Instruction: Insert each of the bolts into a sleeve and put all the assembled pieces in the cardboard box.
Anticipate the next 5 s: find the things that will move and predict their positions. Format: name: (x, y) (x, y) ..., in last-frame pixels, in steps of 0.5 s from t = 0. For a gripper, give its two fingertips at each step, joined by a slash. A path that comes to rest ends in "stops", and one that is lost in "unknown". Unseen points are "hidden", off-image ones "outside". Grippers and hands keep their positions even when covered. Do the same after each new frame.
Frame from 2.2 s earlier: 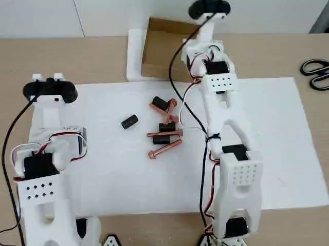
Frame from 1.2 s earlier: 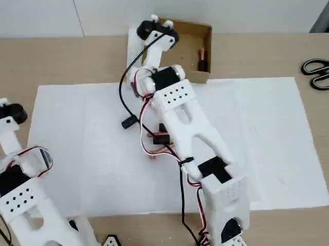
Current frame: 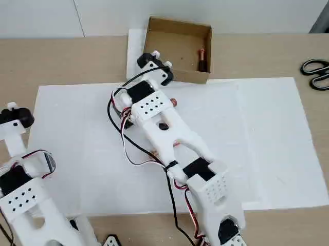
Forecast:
black cylindrical sleeve: (130, 121) (135, 115) (141, 110) (147, 104) (188, 108) (205, 121) (209, 132) (208, 135) (206, 137) (205, 138) (204, 138)
left gripper: (52, 169)/(47, 172) (53, 169)/(47, 172) (53, 168)/(48, 171) (54, 168)/(48, 171) (66, 154)/(60, 155) (77, 142)/(71, 142) (80, 139)/(73, 139) stops
right gripper: (122, 117)/(135, 125) (129, 112)/(140, 119) (136, 106)/(146, 113) (143, 101)/(151, 107) (185, 104)/(193, 111) (200, 119)/(210, 123) (204, 131)/(214, 131) (202, 133)/(213, 133) (200, 134)/(212, 134) stops

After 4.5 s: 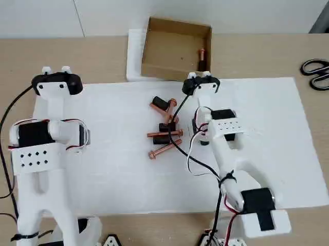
left gripper: (80, 139)/(73, 139) (80, 139)/(73, 139) (80, 139)/(73, 139) (80, 139)/(73, 139) (80, 139)/(73, 139) (86, 140)/(79, 140) (117, 146)/(109, 141) (148, 151)/(139, 142) (163, 157)/(155, 147) (165, 159)/(157, 149) (165, 159)/(160, 152)
right gripper: (198, 135)/(210, 135) (198, 135)/(210, 135) (198, 136)/(209, 135) (197, 136)/(209, 135) (196, 137)/(208, 136) (199, 137)/(210, 136) (214, 132)/(225, 133) (230, 128)/(241, 129) (236, 126)/(247, 128) stops

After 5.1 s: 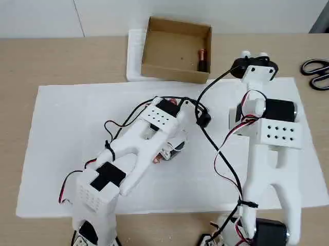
copper-colored bolt: (168, 153) (169, 153) (133, 128) (130, 138) (129, 132) (129, 128) stops
left gripper: (165, 159)/(160, 153) (166, 160)/(162, 153) (121, 136)/(119, 129) (119, 141)/(119, 134) (119, 133)/(119, 126) (120, 126)/(119, 121) (128, 125)/(118, 124) (134, 122)/(118, 130) (137, 118)/(118, 137) (127, 119)/(113, 137) (126, 122)/(114, 138)

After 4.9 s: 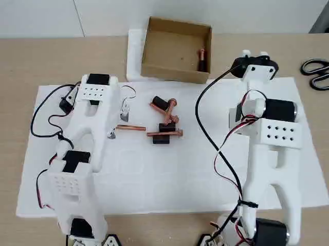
copper-colored bolt: (129, 128) (129, 130) (128, 132) (124, 131) (120, 131) (120, 134) (121, 136) (121, 136) (121, 136) (121, 134) (121, 123)
left gripper: (127, 121)/(114, 138) (123, 126)/(113, 137) (121, 127)/(113, 134) (121, 126)/(112, 127) (122, 124)/(112, 121) (123, 125)/(111, 121) (124, 126)/(111, 124) (124, 130)/(113, 129) (124, 134)/(115, 133) (124, 131)/(116, 130) (124, 119)/(116, 118)
right gripper: (236, 126)/(247, 127) (236, 126)/(247, 127) (236, 125)/(247, 127) (236, 125)/(247, 127) (236, 125)/(247, 127) (236, 125)/(247, 127) (237, 125)/(247, 126) (237, 124)/(248, 126) (237, 124)/(248, 125) (238, 124)/(249, 125) (243, 126)/(257, 126)

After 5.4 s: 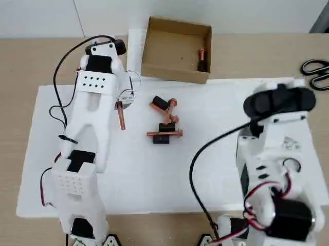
black cylindrical sleeve: (257, 128) (228, 128) (202, 130) (187, 136) (184, 136) (182, 137) (180, 138) (177, 139) (175, 140) (177, 139) (178, 139)
copper-colored bolt: (121, 115) (141, 101) (156, 85) (154, 66) (160, 79) (166, 91) (171, 102) (170, 107) (170, 111) (169, 113) (173, 115)
left gripper: (123, 109)/(116, 108) (143, 94)/(136, 93) (159, 79)/(151, 78) (158, 66)/(149, 65) (165, 78)/(155, 76) (171, 89)/(162, 88) (176, 99)/(167, 98) (175, 105)/(166, 103) (174, 109)/(166, 107) (174, 110)/(165, 108) (178, 113)/(169, 111)
right gripper: (248, 128)/(264, 127) (221, 130)/(235, 128) (196, 133)/(209, 130) (181, 139)/(193, 135) (179, 140)/(190, 135) (177, 141)/(188, 136) (174, 142)/(186, 137) (172, 144)/(183, 138) (170, 145)/(180, 138) (172, 143)/(183, 137) (173, 143)/(184, 137)

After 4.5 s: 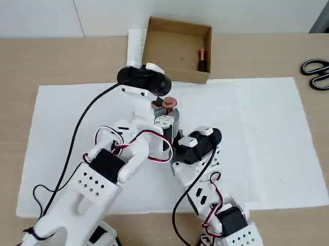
black cylindrical sleeve: (177, 139) (178, 139) (178, 139) (178, 139) (176, 140) (175, 140) hidden hidden (197, 137) (209, 125) hidden
copper-colored bolt: (169, 113) (173, 115) (172, 120) (175, 124) (173, 127) (172, 128) (174, 128) (175, 129) (188, 132) (210, 120) (225, 95)
left gripper: (174, 110)/(165, 108) (178, 113)/(169, 111) (177, 118)/(168, 116) (179, 122)/(170, 120) (178, 125)/(169, 124) (177, 127)/(168, 125) (179, 127)/(164, 125) (179, 127)/(158, 124) (133, 124)/(114, 124) (95, 136)/(80, 136) (87, 148)/(74, 148)
right gripper: (172, 143)/(183, 137) (173, 143)/(184, 137) (173, 143)/(184, 137) (173, 143)/(184, 137) (171, 144)/(182, 138) (170, 145)/(181, 138) (171, 144)/(182, 138) (172, 144)/(183, 138) (184, 141)/(195, 137) (203, 127)/(216, 124) (217, 103)/(231, 99)

